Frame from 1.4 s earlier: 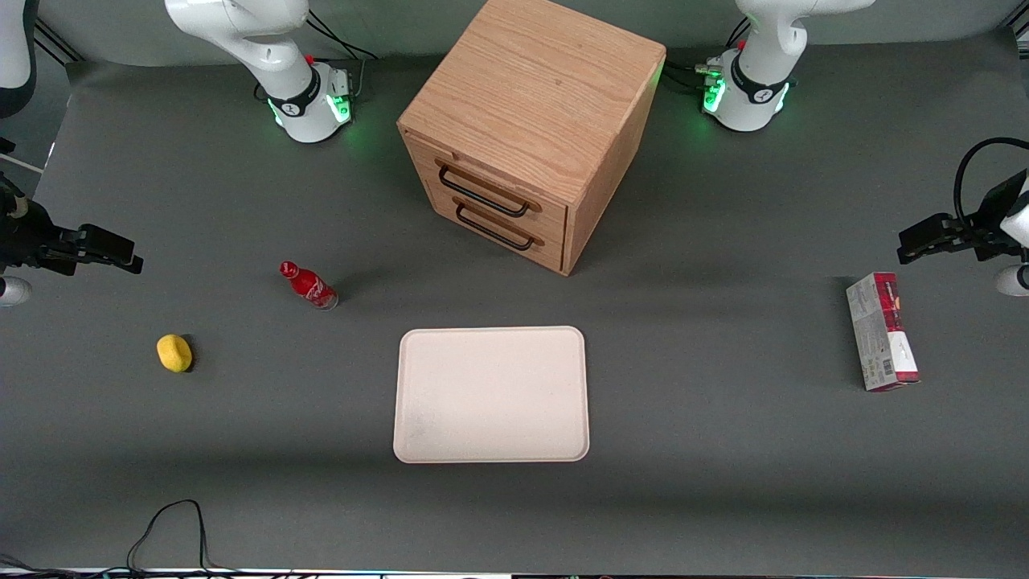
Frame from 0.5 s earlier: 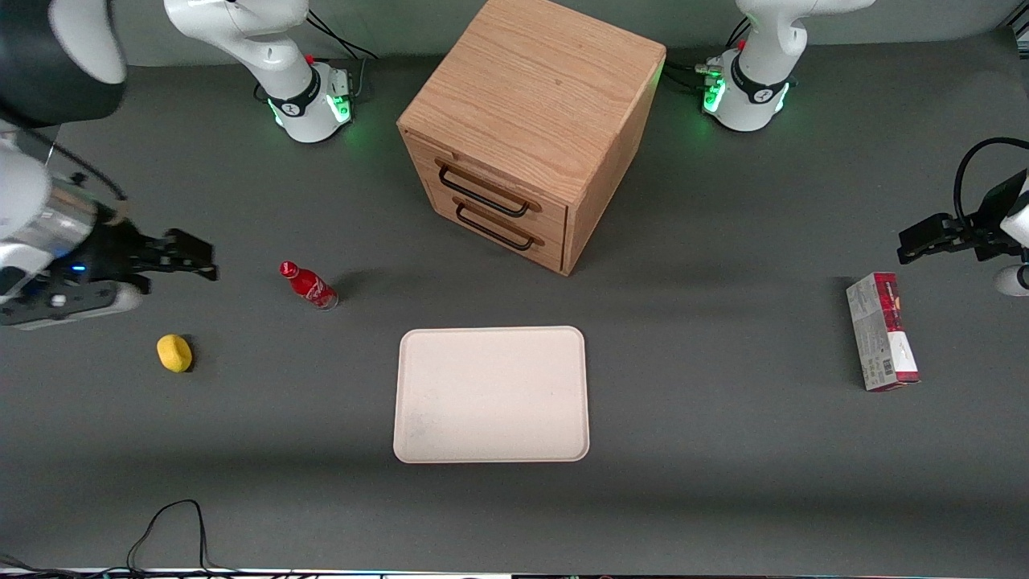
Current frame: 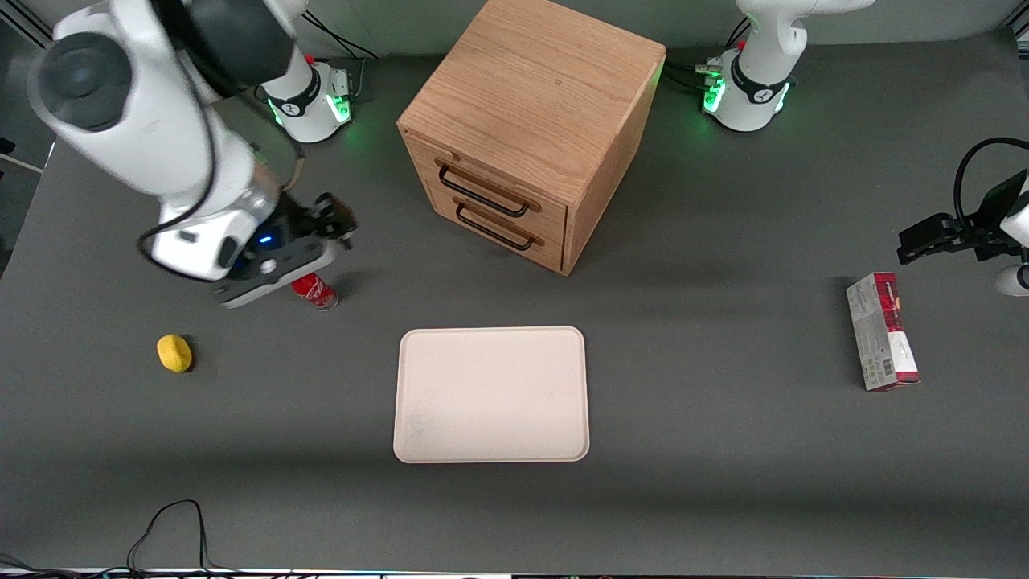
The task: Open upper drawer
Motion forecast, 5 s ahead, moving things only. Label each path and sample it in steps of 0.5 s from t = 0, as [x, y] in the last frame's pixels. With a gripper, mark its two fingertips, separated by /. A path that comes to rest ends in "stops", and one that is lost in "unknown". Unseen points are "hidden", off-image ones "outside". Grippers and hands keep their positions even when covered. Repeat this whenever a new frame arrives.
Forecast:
upper wooden drawer: [523, 119] [523, 119] [523, 119] [523, 119] [523, 119] [523, 119] [521, 122] [519, 125] [516, 128] [505, 148] [489, 176]
left gripper: [355, 224]/[333, 203] [403, 196]/[381, 177] [451, 168]/[429, 151] [497, 142]/[474, 128] [497, 160]/[474, 146] [497, 177]/[474, 164] [492, 188]/[474, 177] [487, 197]/[473, 188] [482, 206]/[473, 199] [468, 229]/[460, 222] [449, 259]/[441, 253]

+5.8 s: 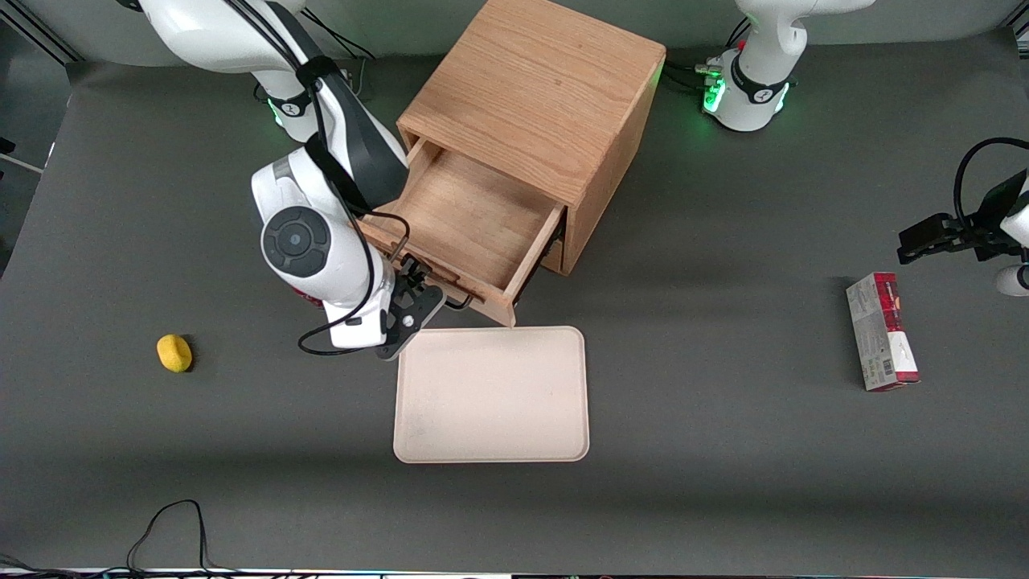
upper wooden drawer: [471, 207] [457, 232] stops
left gripper: [428, 291]/[420, 285] [410, 317]/[402, 310] [411, 316]/[395, 301] [389, 288]/[367, 272] [318, 259]/[305, 241] [226, 268]/[220, 244] [143, 274]/[135, 251] [129, 268]/[122, 245] [125, 274]/[119, 251] stops

